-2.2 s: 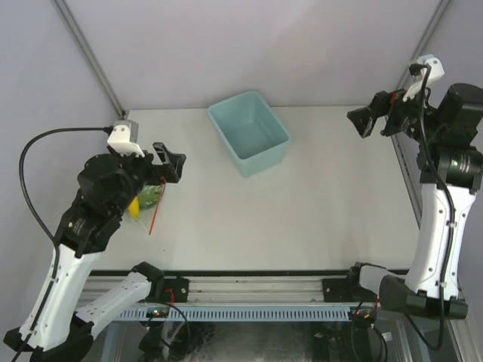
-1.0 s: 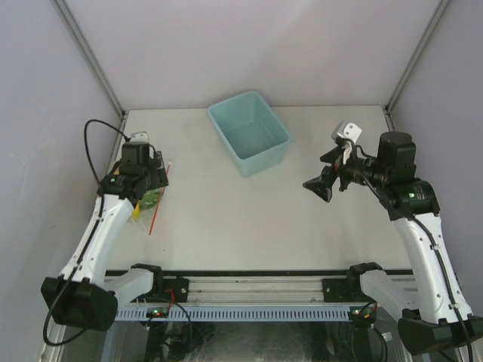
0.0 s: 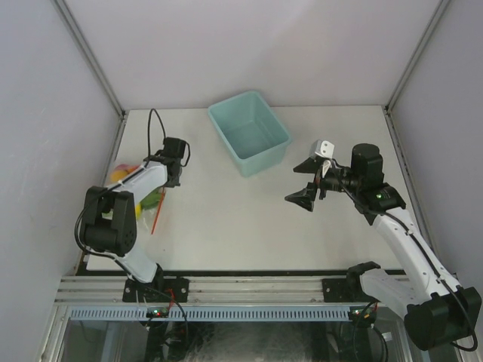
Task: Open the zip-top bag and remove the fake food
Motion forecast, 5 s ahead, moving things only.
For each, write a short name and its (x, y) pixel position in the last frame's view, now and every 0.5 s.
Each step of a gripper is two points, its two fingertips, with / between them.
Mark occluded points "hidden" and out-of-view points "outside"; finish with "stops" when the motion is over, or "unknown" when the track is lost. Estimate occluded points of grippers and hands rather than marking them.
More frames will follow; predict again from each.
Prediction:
clear zip-top bag of fake food: (134, 196) (156, 196) (180, 195) (200, 201) (212, 205) (219, 207) (222, 208) (230, 208) (238, 206) (244, 205) (241, 201)
robot's left gripper: (164, 185)/(164, 185) (178, 171)/(178, 171) (197, 188)/(197, 188) (212, 198)/(212, 198) (220, 199)/(220, 199) (224, 196)/(224, 196) (226, 194)/(226, 194) (220, 168)/(233, 180) (229, 152)/(244, 164) (249, 174)/(257, 186) (260, 189)/(261, 191)
robot's right gripper: (284, 197)/(292, 170) (285, 201)/(287, 170) (280, 207)/(277, 175) (264, 202)/(261, 173) (245, 196)/(243, 170) (241, 197)/(239, 177) (240, 189)/(239, 187) (248, 188)/(248, 187) (263, 179)/(263, 178) stops

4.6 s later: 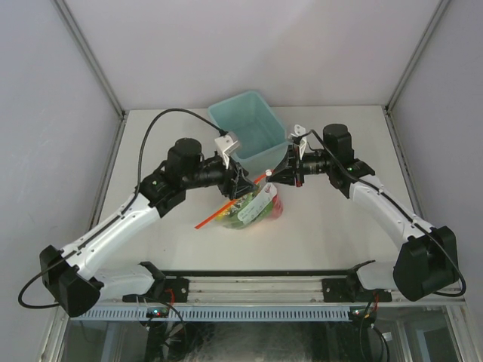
clear zip-top bag of fake food: (244, 205) (240, 200) (232, 195) (212, 194) (213, 198) (219, 203) (239, 208) (253, 211) (260, 212) stops
robot's left gripper: (250, 175)/(258, 187) (260, 191)/(260, 191) (233, 173)/(233, 173) (214, 157)/(214, 157) (216, 160)/(216, 160) (223, 169)/(223, 169) (245, 179)/(248, 177) (246, 178)/(261, 167) (231, 181)/(247, 179) (228, 175)/(243, 177) (224, 164)/(240, 169)
robot's right gripper: (266, 179)/(266, 179) (266, 180)/(266, 179) (273, 180)/(275, 158) (241, 186)/(247, 158) (227, 178)/(243, 162) (238, 194)/(252, 180) (254, 195)/(267, 181) (259, 200)/(273, 190) (272, 196)/(283, 191) (284, 195)/(292, 193) (285, 199)/(289, 198)

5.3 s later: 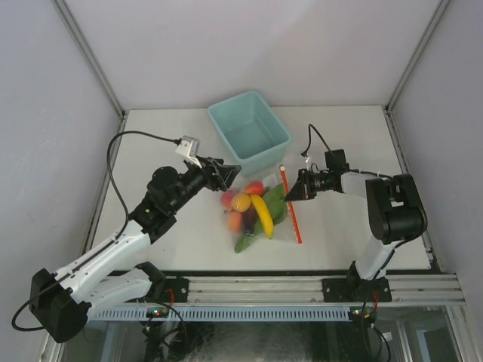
clear zip-top bag of fake food: (260, 212) (272, 189) (270, 205) (273, 206) (276, 207) stops
robot's left gripper: (224, 160)/(239, 166) (232, 162)/(246, 174) (228, 171)/(241, 192) (246, 181)/(253, 196) (256, 181)/(259, 192) (260, 186)/(262, 192) (263, 195)/(263, 195) stops
robot's right gripper: (284, 199)/(284, 199) (281, 175)/(281, 174) (275, 187)/(275, 187) (274, 191)/(274, 190) (278, 188)/(278, 187) (280, 186)/(280, 186) (269, 196)/(265, 179) (252, 192)/(249, 177) (247, 196)/(245, 184) (247, 192)/(246, 186) (247, 191)/(247, 190)

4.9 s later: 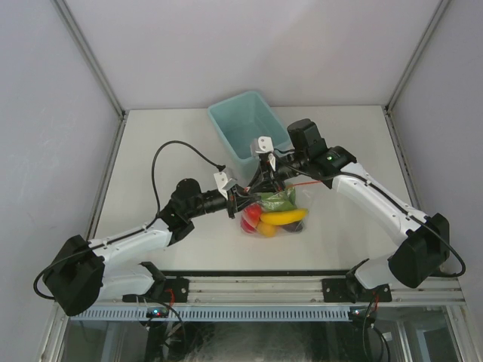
clear zip-top bag of fake food: (278, 209) (275, 207) (271, 206) stops
robot's left gripper: (261, 197)/(261, 197) (258, 194)/(258, 194) (252, 189)/(252, 189) (246, 186)/(246, 186) (244, 184)/(244, 184) (241, 184)/(241, 184) stops
robot's right gripper: (247, 191)/(247, 190) (252, 187)/(252, 186) (263, 183)/(263, 183) (273, 184)/(273, 183) (280, 183)/(280, 182) (287, 185)/(287, 184) (295, 187)/(295, 186) (301, 188)/(301, 187) (307, 188)/(307, 187) (313, 188)/(313, 188) (318, 190)/(318, 189)

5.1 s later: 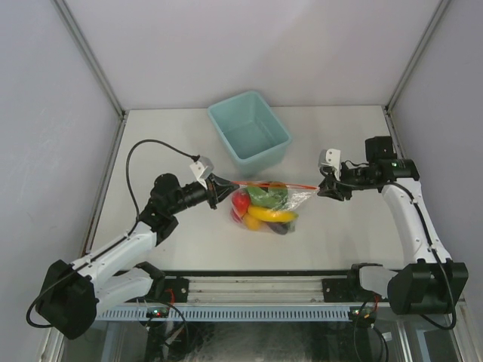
clear zip-top bag of fake food: (269, 206) (270, 204) (271, 203) (272, 202) (290, 190) (332, 189) (316, 203) (312, 199) (310, 200) (305, 202) (302, 204)
robot's left gripper: (238, 185)/(238, 185) (246, 183)/(246, 183) (248, 186)/(248, 186) (250, 187)/(250, 187) (268, 165)/(269, 167) (266, 145)/(274, 147) (259, 186)/(268, 184) (272, 192)/(282, 188) (283, 191)/(283, 191) (255, 206)/(261, 204) (221, 193)/(229, 188)
robot's right gripper: (318, 193)/(319, 187) (284, 185)/(287, 161) (274, 175)/(277, 163) (272, 176)/(272, 174) (302, 164)/(302, 164) (321, 174)/(322, 173) (296, 184)/(297, 184) (291, 178)/(291, 178) (293, 179)/(293, 178) (292, 183)/(293, 183) (289, 190)/(289, 190)

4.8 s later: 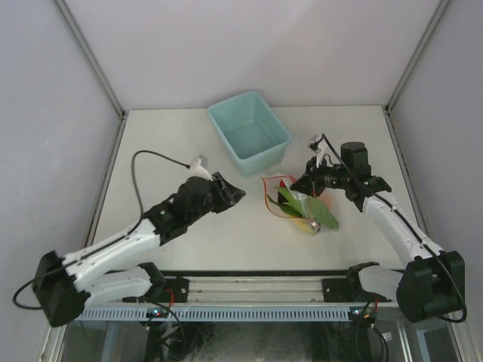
clear zip-top bag of fake food: (302, 204) (303, 204) (303, 205) (303, 206) (303, 206) (303, 206) (303, 207) (305, 207) (307, 208) (308, 209) (310, 211)
robot's left gripper: (237, 196)/(244, 193) (230, 189)/(238, 184) (275, 191)/(278, 189) (283, 203)/(287, 200) (278, 204)/(290, 195) (273, 204)/(284, 195) (269, 202)/(276, 197) (270, 203)/(280, 197) (276, 196)/(287, 191) (282, 193)/(293, 190) (278, 200)/(291, 197)
robot's right gripper: (290, 187)/(290, 187) (289, 192)/(290, 192) (291, 191)/(291, 191) (290, 191)/(291, 190) (289, 191)/(289, 191) (289, 193)/(289, 193) (289, 194)/(289, 193) (288, 194)/(288, 194) (289, 195)/(293, 191) (305, 180)/(305, 179) (295, 196)/(295, 196)

